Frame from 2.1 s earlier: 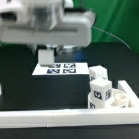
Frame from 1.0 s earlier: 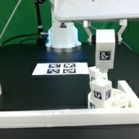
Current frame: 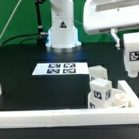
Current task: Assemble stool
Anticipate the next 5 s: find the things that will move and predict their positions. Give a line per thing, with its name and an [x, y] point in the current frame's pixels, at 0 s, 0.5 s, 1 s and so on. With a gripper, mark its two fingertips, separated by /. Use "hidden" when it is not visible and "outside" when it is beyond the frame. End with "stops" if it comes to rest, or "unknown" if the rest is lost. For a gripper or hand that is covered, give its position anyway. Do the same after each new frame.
white stool leg: [133, 55] [129, 58] [125, 61] [123, 66] [125, 71] [123, 78] [123, 81] [121, 81] [117, 80] stops
white stool leg: [99, 80] [99, 80] [99, 80] [99, 80] [99, 80] [98, 80] [98, 80] [96, 80] [92, 81] stops
round white stool seat: [108, 102] [108, 102] [108, 102] [108, 102] [108, 102] [107, 102] [108, 102] [107, 102] [104, 102] stops
gripper: [124, 48]/outside [113, 56]/[128, 54] [113, 56]/[128, 55] [118, 60]/[133, 59] [117, 64]/[131, 63] [115, 72]/[129, 72] [115, 75]/[129, 75] [115, 75]/[128, 75] [109, 76]/[134, 76] [108, 76]/[134, 76] [106, 62]/[133, 60]

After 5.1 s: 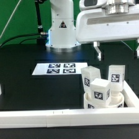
white stool leg: [116, 80] [116, 80] [116, 80] [117, 80] [117, 80] [119, 80] [119, 82] [118, 84] [116, 85] [117, 87] [117, 89]
white stool leg: [101, 94] [101, 94] [101, 94] [101, 94] [101, 94] [101, 93] [97, 93] [90, 92] [86, 91] stops
white stool leg: [92, 81] [92, 81] [92, 81] [92, 81] [92, 81] [94, 80] [96, 80] [98, 80] [98, 80] [99, 81] [100, 82]
round white stool seat: [104, 102] [104, 102] [104, 102] [104, 102] [104, 102] [105, 102] [105, 102] [101, 102] stops
gripper: [106, 60]/[133, 59] [103, 62]/[131, 61] [102, 66]/[128, 66] [108, 69]/[134, 69] [109, 72]/[135, 72] [114, 73]/[128, 73] [115, 73]/[128, 74] [112, 76]/[120, 79] [115, 76]/[119, 79] [117, 79]/[113, 83] [118, 78]/[111, 84]

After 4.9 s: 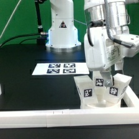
white stool leg: [117, 89] [117, 89] [117, 89] [117, 89] [118, 89] [122, 89] [121, 89] [122, 89] [122, 90] [121, 90] [119, 90]
white stool leg: [86, 91] [86, 91] [86, 91] [86, 91] [87, 91] [91, 92] [91, 92] [92, 92] [93, 92] [95, 90] [95, 90]
white stool leg: [100, 82] [100, 82] [100, 82] [100, 82] [100, 82] [101, 81] [101, 81] [101, 81] [103, 81] [109, 81] [109, 81]
round white stool seat: [100, 103] [100, 103] [100, 103] [100, 103] [101, 103] [104, 103] [104, 103] [104, 103] [106, 103] [109, 103] [109, 103]
gripper: [119, 78]/[111, 85] [117, 65]/[125, 69] [110, 66]/[131, 68] [109, 73]/[138, 73] [104, 78]/[132, 74] [112, 79]/[133, 74] [114, 81]/[130, 75] [116, 80]/[127, 77] [115, 80]/[128, 79] [115, 78]/[129, 80] [116, 78]/[126, 81]

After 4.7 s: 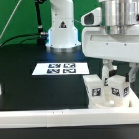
white stool leg: [119, 90] [119, 90] [119, 90] [115, 89] [113, 89] [113, 89] [113, 89] [113, 89] [114, 89] [114, 89] [116, 89]
white stool leg: [95, 90] [95, 90] [95, 89] [92, 90] [90, 90] [90, 90] [90, 90] [90, 90] [89, 90] stops
white stool leg: [109, 81] [109, 81] [110, 80] [107, 80] [104, 81] [104, 81] [104, 81] [104, 81] [104, 81] [104, 81] [106, 81]
round white stool seat: [109, 103] [109, 103] [109, 102] [106, 102] [104, 103] stops
gripper: [115, 78]/[128, 80] [116, 78]/[126, 81] [123, 77]/[121, 82] [126, 76]/[123, 83] [123, 69]/outside [116, 71]/outside [110, 74]/outside [108, 76]/[132, 71] [105, 82]/[124, 76] [110, 89]/[123, 85] [110, 88]/[123, 86]

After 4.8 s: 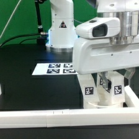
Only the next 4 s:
white stool leg: [115, 88] [116, 89] [118, 90] [119, 90] [121, 91] [121, 91] [124, 91] stops
white stool leg: [88, 89] [90, 88] [91, 88] [91, 88] [91, 88] [92, 89] [94, 89] [94, 90] [94, 90]
white stool leg: [104, 81] [108, 81] [112, 81] [112, 81] [111, 81] [110, 81] [109, 81] [108, 81] [108, 81]
round white stool seat: [103, 102] [106, 102] [108, 102] stops
gripper: [110, 88]/[123, 85] [111, 87]/[126, 88] [111, 87]/[123, 90] [113, 86]/[121, 90] [119, 85]/[116, 91] [121, 85]/[117, 91] [127, 86]/[119, 90] [128, 85]/[119, 90] [133, 73]/[121, 78]

